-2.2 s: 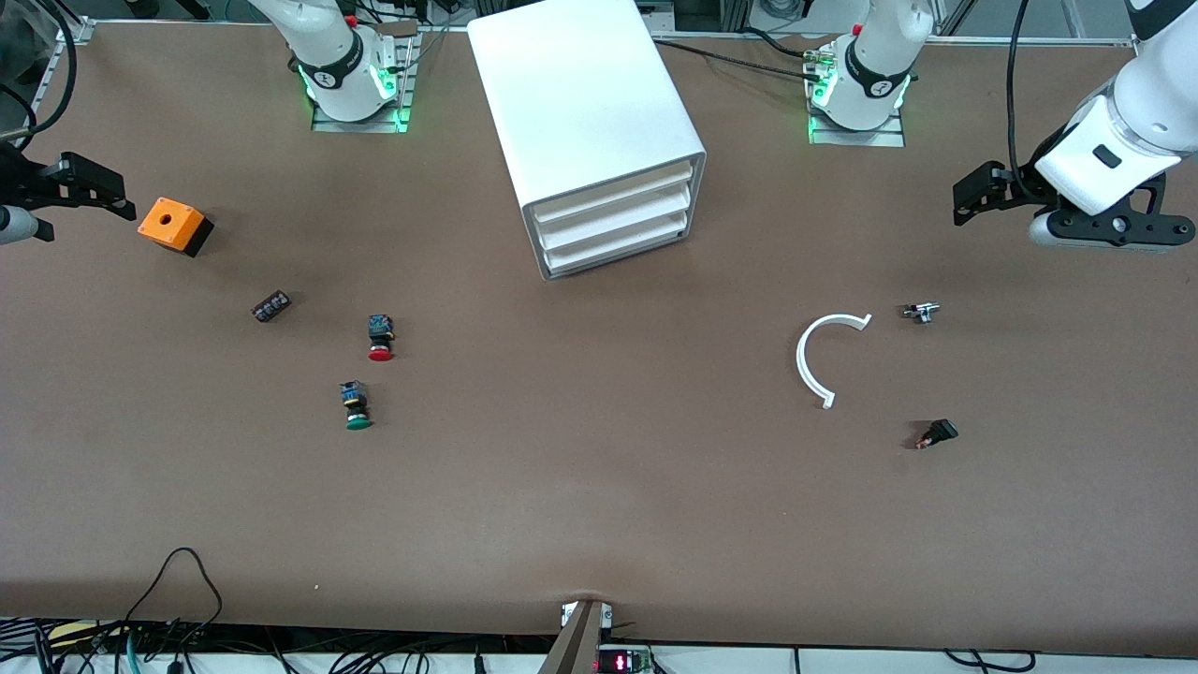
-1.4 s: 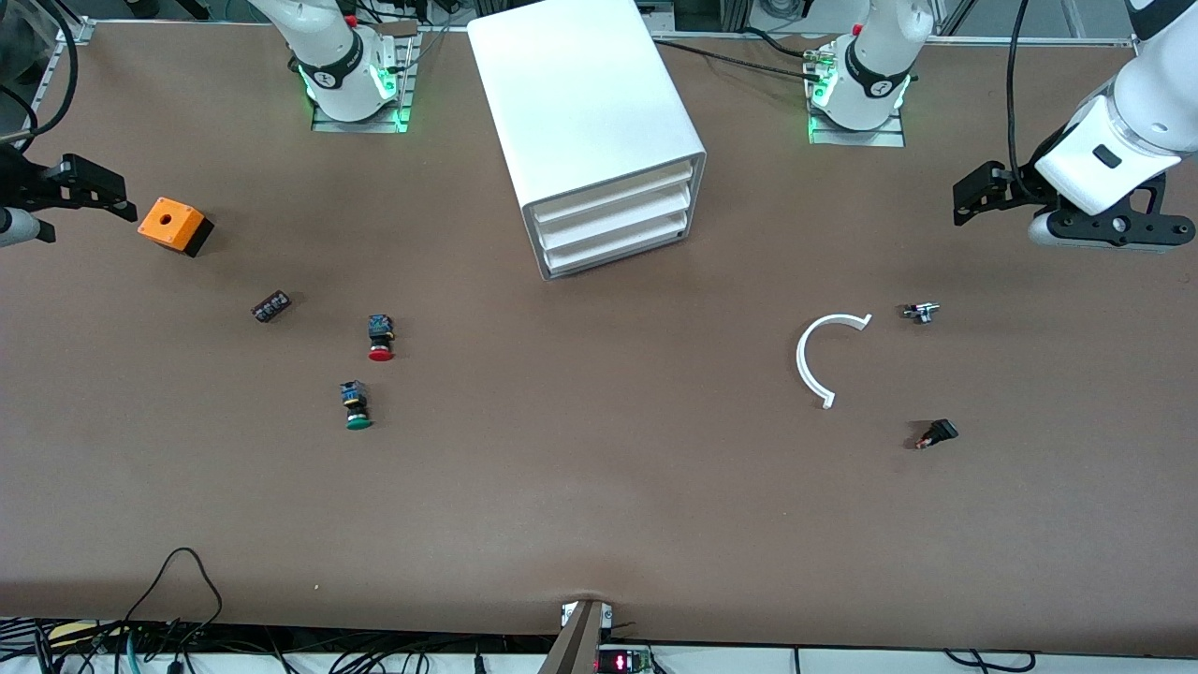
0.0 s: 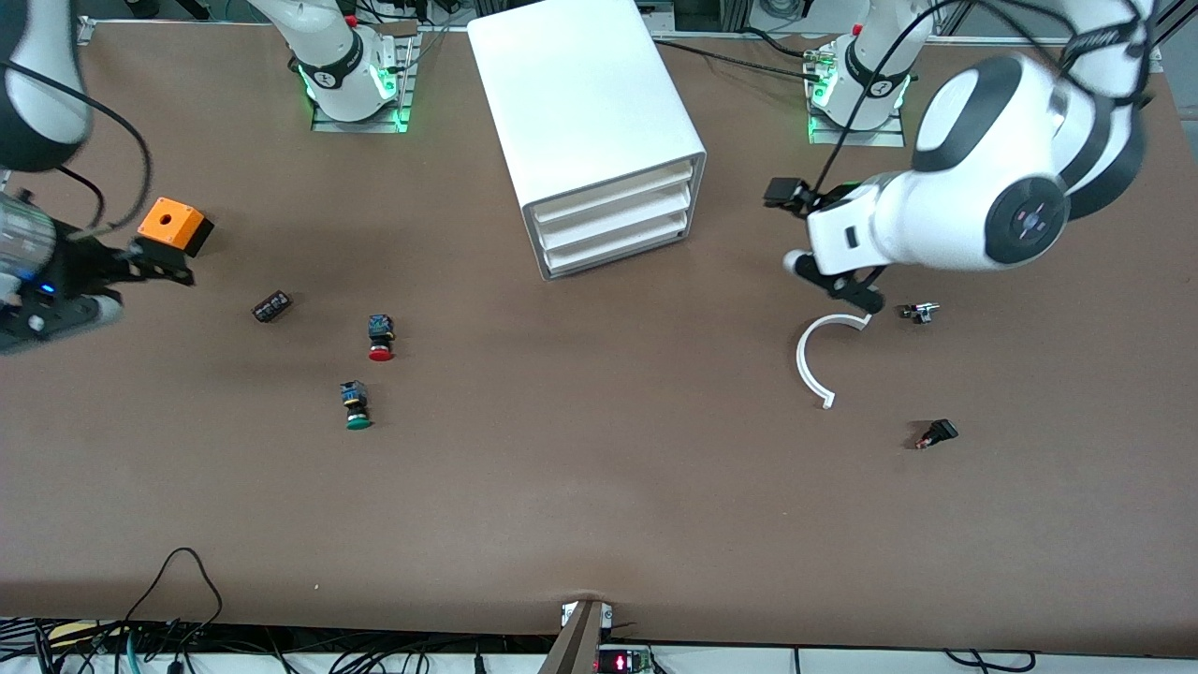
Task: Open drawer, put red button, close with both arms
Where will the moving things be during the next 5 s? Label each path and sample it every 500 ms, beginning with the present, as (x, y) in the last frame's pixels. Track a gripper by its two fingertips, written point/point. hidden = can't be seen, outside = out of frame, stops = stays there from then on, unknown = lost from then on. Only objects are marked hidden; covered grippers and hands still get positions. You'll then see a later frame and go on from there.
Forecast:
white drawer: (595, 161) (595, 161) (595, 161) (595, 161) (595, 161) (595, 161) (595, 161) (602, 180) (612, 207) (623, 234) (633, 260)
robot's left gripper: (770, 200)/(821, 228) (713, 220)/(744, 258) (678, 231)/(691, 269) (661, 219)/(667, 254) (650, 210)/(653, 240) (636, 211)/(636, 224) (636, 216)/(636, 221) (643, 228)/(644, 233) (651, 251)/(652, 256) (664, 286)/(665, 291) (677, 303)/(678, 307)
robot's right gripper: (120, 297)/(186, 277) (188, 334)/(249, 311) (241, 349)/(296, 327) (314, 357)/(367, 342) (331, 362)/(381, 350) (328, 338)/(378, 327) (334, 337)/(383, 329) (343, 339)/(391, 333) (351, 335)/(397, 329) stops

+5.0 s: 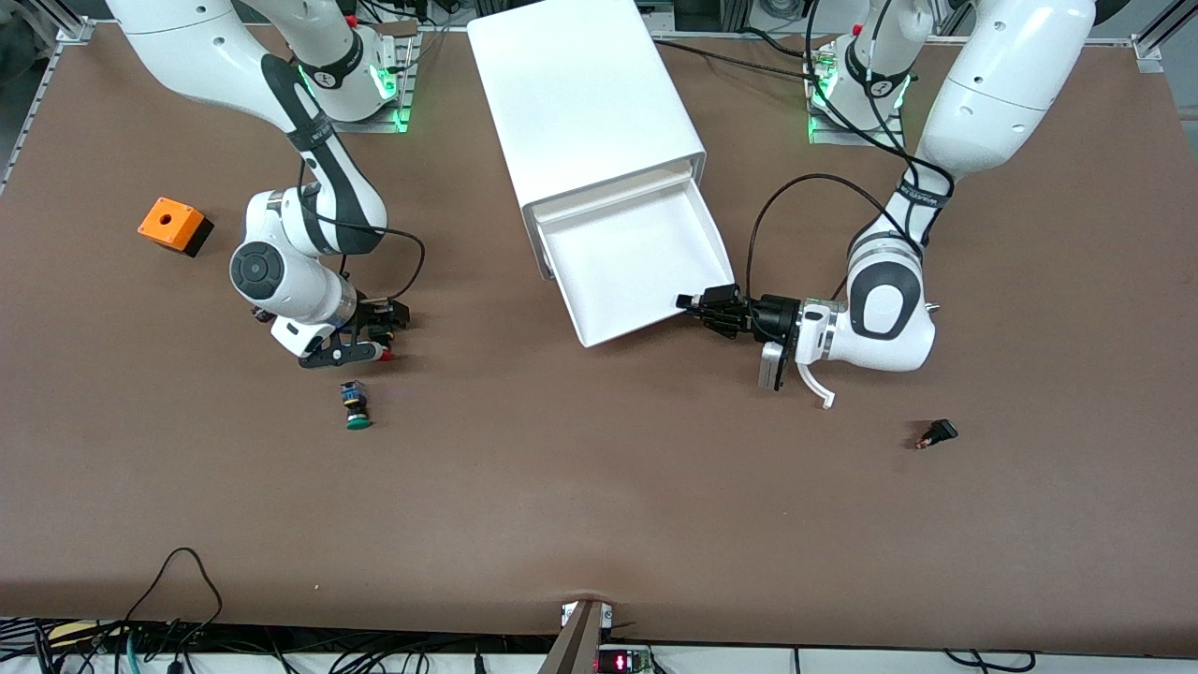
red push button: (380, 337) (380, 337) (378, 344) (363, 366) (359, 376) (372, 374) (456, 347) (518, 322) (541, 303) (565, 274) (593, 262)
robot's left gripper: (677, 303)/(677, 307) (678, 305)/(679, 313) (693, 303)/(698, 330) (737, 307)/(760, 342) (830, 321)/(871, 363) (938, 329)/(999, 373) (993, 327)/(1070, 363) (977, 331)/(1056, 352) (987, 323)/(1064, 337) (987, 275)/(1063, 283) (985, 266)/(1060, 274)
robot's right gripper: (355, 330)/(398, 324) (368, 329)/(390, 326) (368, 333)/(389, 329) (351, 361)/(373, 354) (322, 395)/(345, 379) (356, 382)/(376, 360) (439, 358)/(451, 334) (501, 335)/(507, 311) (526, 317)/(530, 292) (542, 295)/(543, 271) (574, 277)/(569, 253)

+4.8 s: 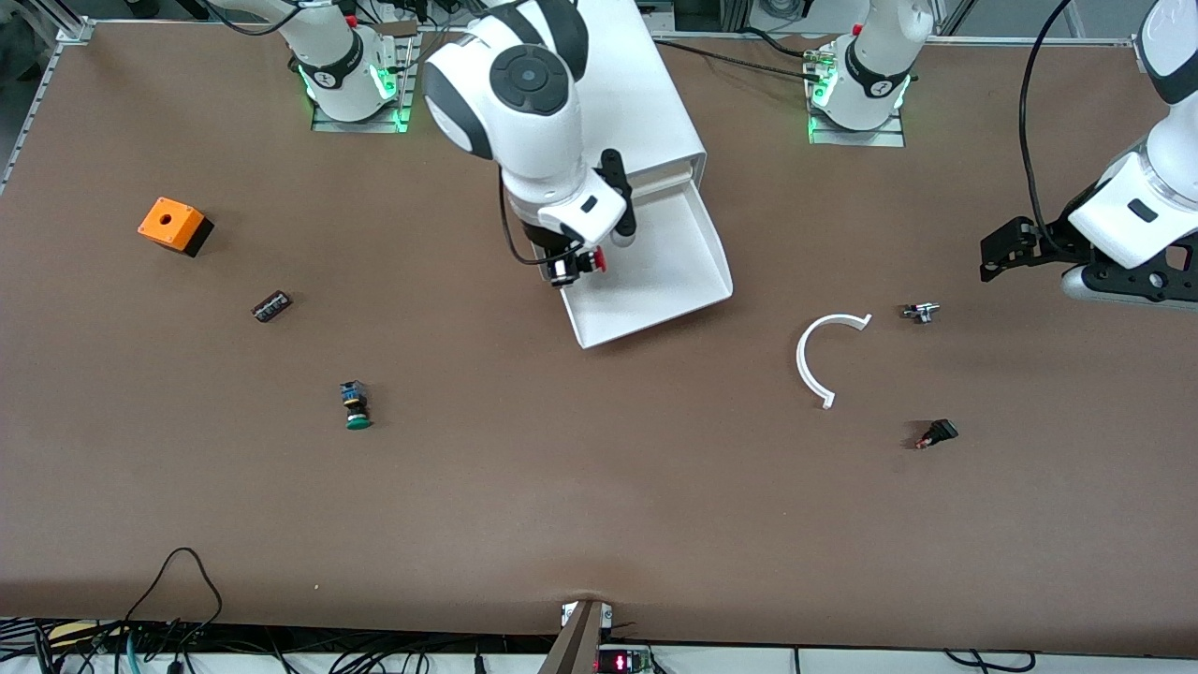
red push button: (578, 264) (620, 258) (629, 264) stops
robot's left gripper: (985, 275)/(1060, 283) (981, 251)/(1055, 258) (977, 251)/(1050, 258) (971, 250)/(1044, 258) (969, 249)/(1042, 257) (969, 248)/(1042, 256) (968, 248)/(1040, 255) (966, 240)/(1038, 246) stops
robot's right gripper: (561, 285)/(557, 261) (605, 279)/(599, 256) (616, 284)/(609, 262) (611, 292)/(605, 271) (620, 286)/(612, 260) (613, 306)/(600, 258) (601, 301)/(591, 248) (565, 288)/(572, 230) (469, 322)/(518, 270) (382, 323)/(454, 302) (223, 328)/(300, 323)

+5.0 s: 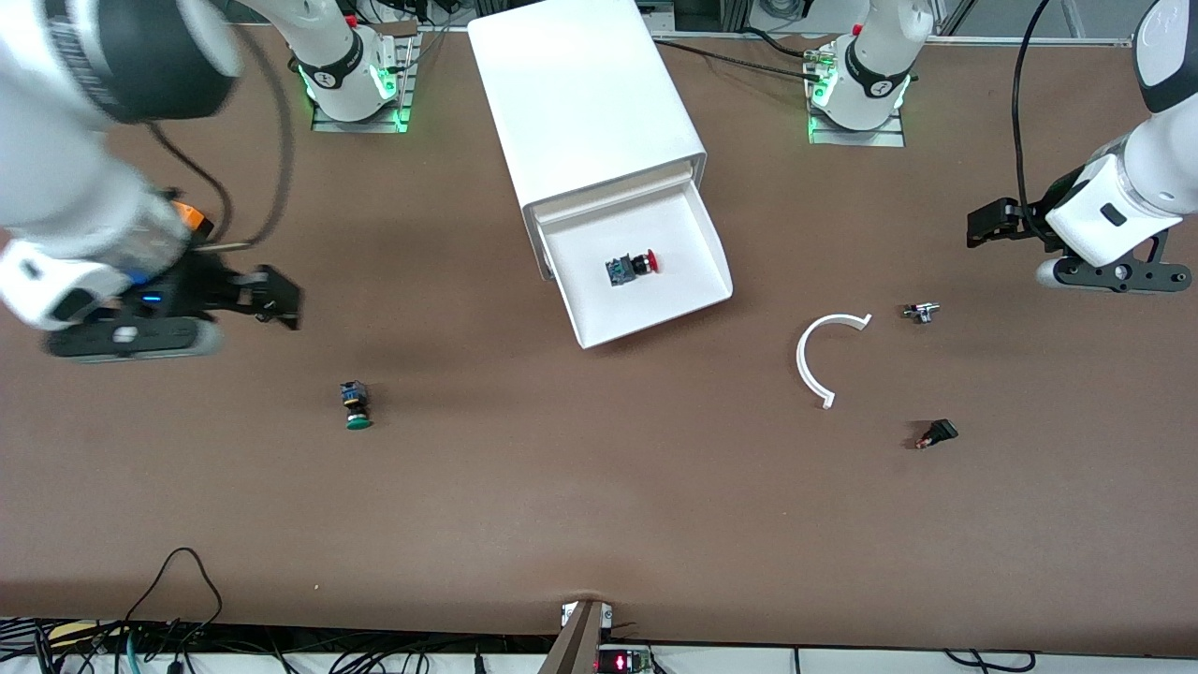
white drawer: (633, 260) (633, 260) (633, 260) (633, 260) (633, 260) (633, 260) (633, 260) (633, 260) (633, 260) (632, 259) (622, 232)
robot's left gripper: (971, 241)/(1042, 245) (971, 240)/(1042, 244) (971, 240)/(1043, 244) (971, 240)/(1042, 244) (971, 239)/(1042, 243) (961, 238)/(1031, 240) (881, 265)/(943, 265) (757, 324)/(814, 310) (676, 355)/(727, 336) (643, 346)/(692, 328) (625, 325)/(674, 310)
robot's right gripper: (211, 327)/(288, 323) (101, 297)/(180, 282) (41, 238)/(123, 219) (34, 241)/(113, 225) (22, 235)/(103, 220) (8, 225)/(89, 211) (14, 219)/(94, 204) (33, 200)/(109, 182) (42, 201)/(116, 183) stops

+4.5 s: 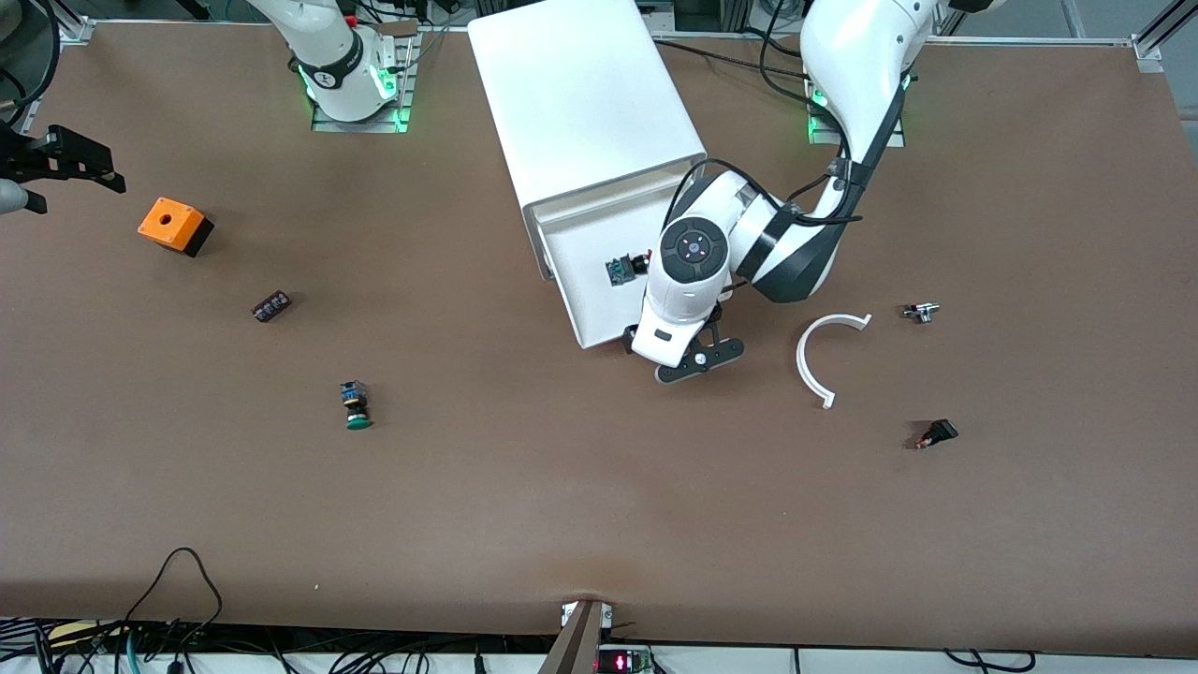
white drawer: (633, 260) (623, 233) (613, 207) (602, 177) (596, 163) stops
robot's left gripper: (643, 347)/(693, 328) (625, 327)/(674, 311) (609, 282)/(659, 269) (606, 252)/(656, 243) (604, 244)/(653, 237) (612, 248)/(662, 241) (612, 240)/(663, 234) (610, 235)/(660, 230) (660, 278)/(713, 269) (765, 308)/(826, 301) (902, 297)/(972, 306)

